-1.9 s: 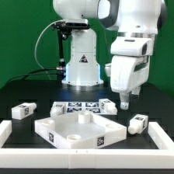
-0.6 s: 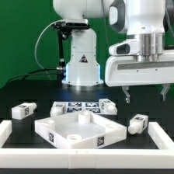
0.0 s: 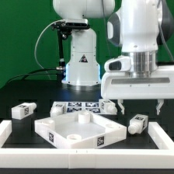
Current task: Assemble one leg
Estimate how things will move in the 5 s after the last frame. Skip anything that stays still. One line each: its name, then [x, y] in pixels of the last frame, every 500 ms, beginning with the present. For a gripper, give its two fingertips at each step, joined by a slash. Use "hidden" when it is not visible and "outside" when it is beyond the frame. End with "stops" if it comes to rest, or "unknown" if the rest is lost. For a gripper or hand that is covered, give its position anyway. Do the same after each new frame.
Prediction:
white table leg: [139, 124] [139, 124] [140, 115] [143, 108] [140, 110] [138, 112] stops
gripper: [128, 114]/[154, 113] [127, 124]/[152, 124] [134, 124]/[144, 124] [141, 107]/[151, 107] [136, 110]/[145, 110] [134, 112]/[144, 112] [116, 98]/[138, 96] [112, 96]/[135, 94] [95, 95]/[117, 91] [72, 107]/[95, 101] [62, 116]/[85, 109]

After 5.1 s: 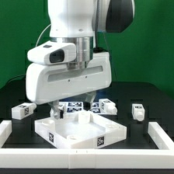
white square tabletop: [80, 131] [80, 131] [80, 131] [98, 134] [116, 136] [123, 138] stops
gripper: [61, 117]/[85, 110] [39, 142]/[64, 134] [44, 141]/[57, 137] [53, 139]/[55, 139] [79, 138]/[81, 138] [86, 140]/[88, 140] [73, 126]/[94, 126] [70, 109]/[98, 109] [54, 103]/[80, 103] [54, 104]/[79, 103] [29, 95]/[53, 94]

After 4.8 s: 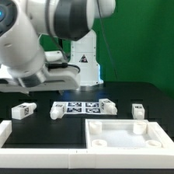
white table leg: [23, 111] [23, 111] [23, 111] [23, 111] [25, 111] [26, 111] [38, 99] [60, 84] [75, 83] [94, 79] [118, 79]
gripper: [34, 95]/[57, 93] [29, 96]/[53, 96] [12, 101]/[34, 100] [9, 106]/[30, 106] [15, 109]/[32, 109] [19, 109]/[28, 109] [37, 90]/[47, 90] [46, 88]/[57, 88] [59, 76]/[71, 76] [99, 65]/[112, 65] [106, 72]/[119, 72]

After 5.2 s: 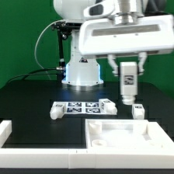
white table leg: [129, 82] [135, 89] [146, 104] [150, 114] [153, 118] [156, 121] [154, 128] stops
gripper: [124, 75]/[138, 75] [121, 77]/[135, 76] [137, 94]/[150, 93] [147, 105]/[160, 105] [149, 111]/[162, 111] [151, 113]/[163, 113] [147, 120]/[159, 120] [148, 120]/[161, 120] [139, 114]/[169, 113] [137, 121]/[168, 121] [141, 121]/[164, 122]

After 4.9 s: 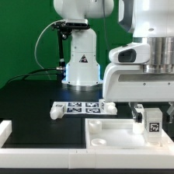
gripper: [141, 122]/[164, 122] [147, 121]/[161, 123] [149, 120]/[157, 124] [144, 118]/[163, 125] [140, 119]/[170, 124] [144, 122]/outside [151, 122]/[166, 123] [152, 121]/[161, 125] [150, 121]/[163, 126] [142, 122]/[172, 125] [144, 123]/[171, 124]

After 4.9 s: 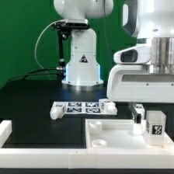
gripper: [141, 123]/outside [149, 123]/[163, 124] [149, 122]/[158, 126] [149, 122]/[156, 126] [140, 119]/[171, 124] [143, 123]/[172, 122] [150, 123]/[164, 123] [148, 122]/[161, 125] [149, 121]/[154, 125] [142, 119]/[163, 125] [139, 120]/[170, 124]

